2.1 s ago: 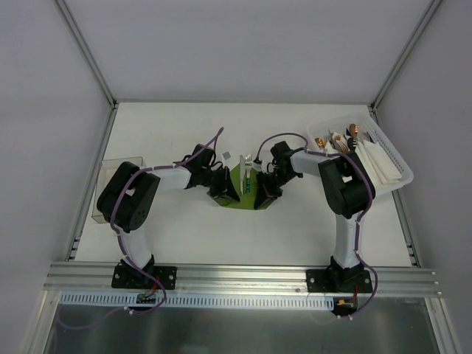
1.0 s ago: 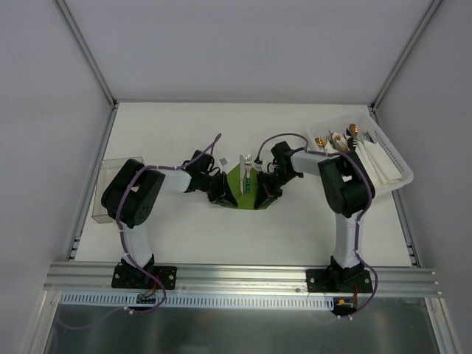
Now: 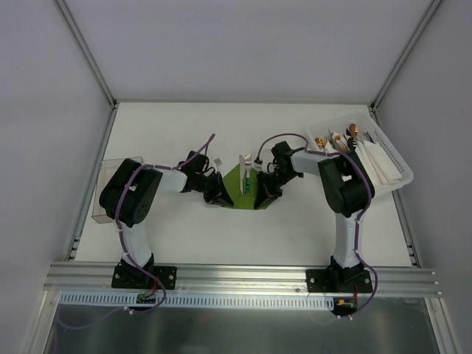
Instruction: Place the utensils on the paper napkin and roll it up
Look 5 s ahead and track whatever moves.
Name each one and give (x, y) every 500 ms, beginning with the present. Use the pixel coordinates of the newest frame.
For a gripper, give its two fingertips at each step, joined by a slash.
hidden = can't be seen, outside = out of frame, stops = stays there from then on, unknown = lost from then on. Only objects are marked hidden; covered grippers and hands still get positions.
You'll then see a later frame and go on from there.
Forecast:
robot's left gripper: (232, 204)/(233, 203) (232, 204)/(233, 203) (232, 204)/(232, 203) (232, 204)/(232, 203) (227, 195)/(230, 194) (204, 195)/(211, 192) (202, 191)/(207, 189) (206, 190)/(209, 189) (210, 191)/(211, 191) (213, 184)/(214, 184) (210, 187)/(218, 183)
robot's right gripper: (255, 207)/(255, 207) (249, 197)/(250, 197) (245, 194)/(245, 194) stops

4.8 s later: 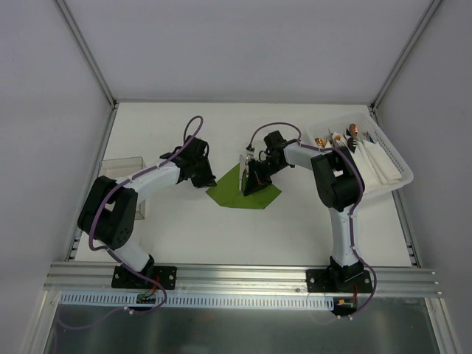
green paper napkin: (244, 190) (244, 190) (244, 190) (244, 189) (244, 189) (244, 190) (244, 190) (245, 190) (250, 190) (253, 190) (254, 190)
robot's left gripper: (215, 184)/(216, 184) (200, 188)/(210, 182) (218, 184)/(225, 178) (227, 183)/(234, 175) (231, 172)/(238, 164) (226, 187)/(232, 181) (218, 196)/(223, 191) (215, 189)/(219, 186) (227, 183)/(228, 182) (245, 188)/(246, 187) (244, 191)/(245, 190)

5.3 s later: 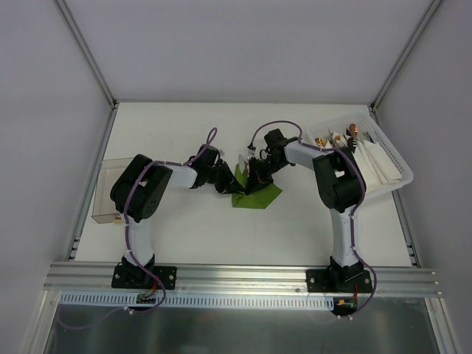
robot's left gripper: (244, 191)/(244, 190) (244, 191)/(244, 190) (242, 189)/(243, 189) (249, 186)/(249, 186) (255, 186)/(256, 186) (256, 189)/(257, 189) (256, 189)/(259, 187) (256, 189)/(265, 182) (254, 185)/(262, 179) (253, 184)/(261, 177) (249, 185)/(258, 179)
robot's right gripper: (246, 193)/(247, 193) (254, 193)/(254, 193) (254, 198)/(254, 198) (254, 198)/(254, 198) (255, 198)/(255, 198) (255, 198)/(255, 198) (258, 190)/(259, 190) (255, 193)/(255, 193) stops

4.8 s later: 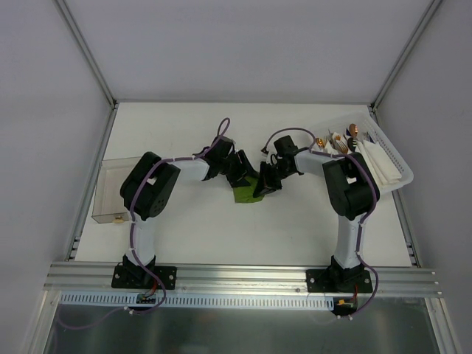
robot's left gripper: (250, 184)/(259, 178) (248, 181)/(257, 175) (247, 181)/(252, 178) (251, 181)/(253, 180) (252, 181)/(255, 179) (251, 180)/(255, 178) (246, 171)/(251, 169) (244, 174)/(247, 172) (242, 176)/(243, 175) stops
robot's right gripper: (254, 195)/(254, 195) (254, 195)/(254, 195) (254, 195)/(254, 195) (253, 195)/(253, 195) (248, 187)/(248, 187) (248, 190)/(248, 190) (248, 191)/(248, 191) (248, 191)/(248, 191) (248, 191)/(248, 191) (243, 178)/(243, 178) (241, 186)/(241, 186)

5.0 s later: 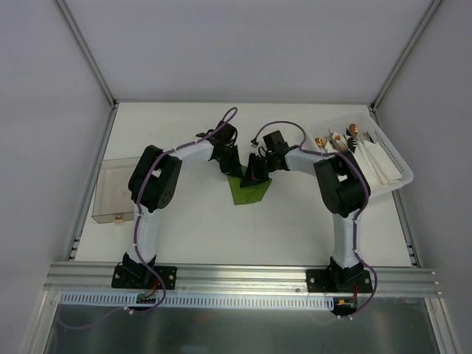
robot's left gripper: (242, 177)/(243, 177) (242, 171)/(244, 171) (242, 183)/(242, 183) (242, 183)/(244, 182) (236, 185)/(238, 183) (239, 201)/(240, 201) (233, 191)/(235, 189) (237, 172)/(239, 171) (239, 184)/(239, 183) (238, 184)/(239, 183) (234, 171)/(236, 171)

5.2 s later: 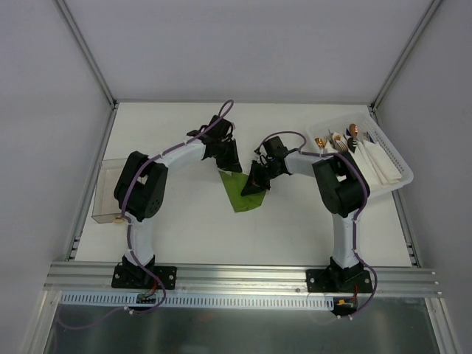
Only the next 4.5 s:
robot's left gripper: (240, 171)/(242, 171) (239, 179)/(240, 179) (238, 183)/(239, 183) (238, 183)/(239, 183) (238, 183)/(239, 183) (239, 185)/(239, 185) stops
robot's right gripper: (242, 194)/(242, 194) (242, 195)/(242, 195) (242, 194)/(242, 194) (243, 188)/(243, 188) (240, 189)/(240, 189) (241, 193)/(241, 193) (241, 201)/(241, 201) (244, 209)/(244, 209) (244, 215)/(244, 215) (250, 203)/(252, 203)

